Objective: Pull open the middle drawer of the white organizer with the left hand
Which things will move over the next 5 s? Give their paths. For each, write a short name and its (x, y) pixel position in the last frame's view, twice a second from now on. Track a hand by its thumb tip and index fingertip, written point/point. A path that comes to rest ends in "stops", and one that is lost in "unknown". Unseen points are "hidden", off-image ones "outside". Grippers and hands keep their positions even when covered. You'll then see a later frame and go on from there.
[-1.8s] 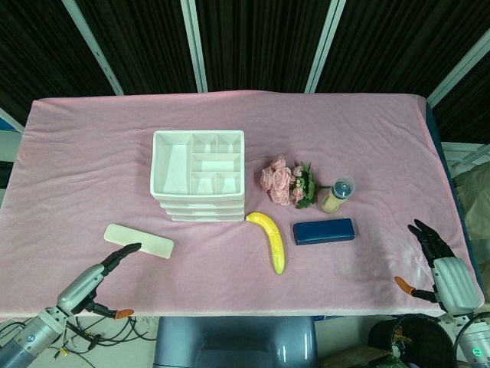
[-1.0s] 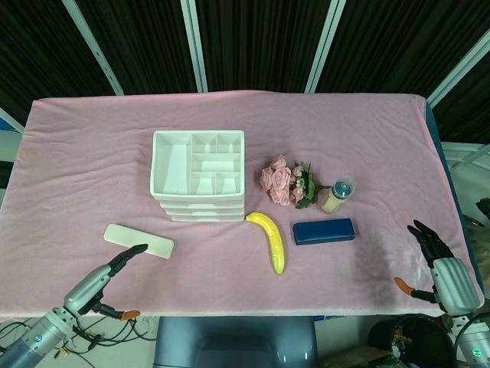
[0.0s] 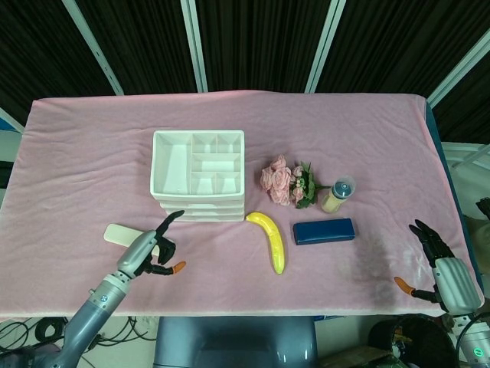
clear plastic drawer: (202, 185) (202, 185) (202, 185) (204, 186) (205, 191) (204, 197) (204, 197) (204, 197) (204, 198) (201, 209) (198, 220)
teal binder clip: hidden hidden hidden hidden hidden (172, 206) (172, 206) (172, 206) hidden hidden (170, 218)
left robot hand: (185, 263)/(184, 212) (203, 257)/(200, 208) (215, 252)/(212, 205) (221, 251)/(218, 206) (221, 257)/(221, 214) (217, 269)/(221, 227) (205, 270)/(214, 223) (194, 260)/(206, 216) (177, 251)/(187, 213) (166, 249)/(171, 226) (158, 251)/(159, 238)

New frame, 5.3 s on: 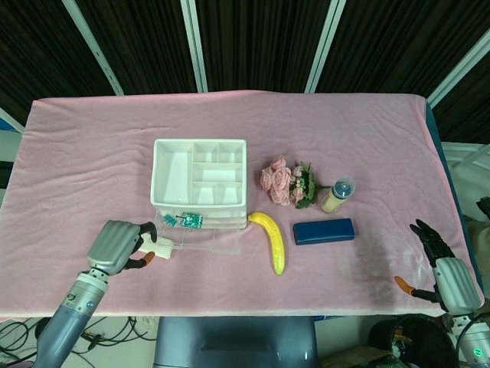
left robot hand: (154, 253)/(155, 241) (149, 259)/(149, 249) (152, 258)/(158, 237) (158, 240)/(171, 212) (181, 235)/(196, 220) (192, 236)/(205, 228) (194, 234)/(210, 226) (195, 231)/(210, 225) (196, 229)/(207, 225) (196, 228)/(205, 224) (185, 222)/(195, 217)

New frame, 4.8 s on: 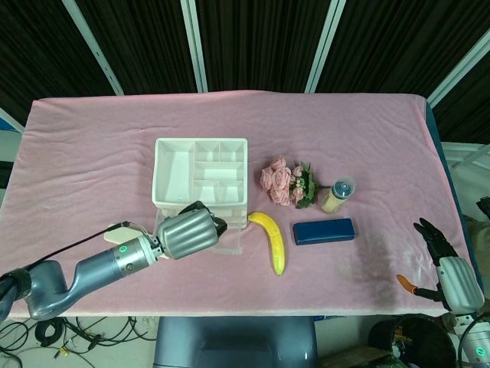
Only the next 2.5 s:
small green packet: (209, 220) (150, 205) (109, 218) hidden hidden (130, 234)
left robot hand: (208, 227)/(217, 224) (150, 214)/(161, 207) (109, 226)/(118, 220) (117, 235)/(126, 231) (129, 239)/(140, 232) (115, 240)/(141, 212)

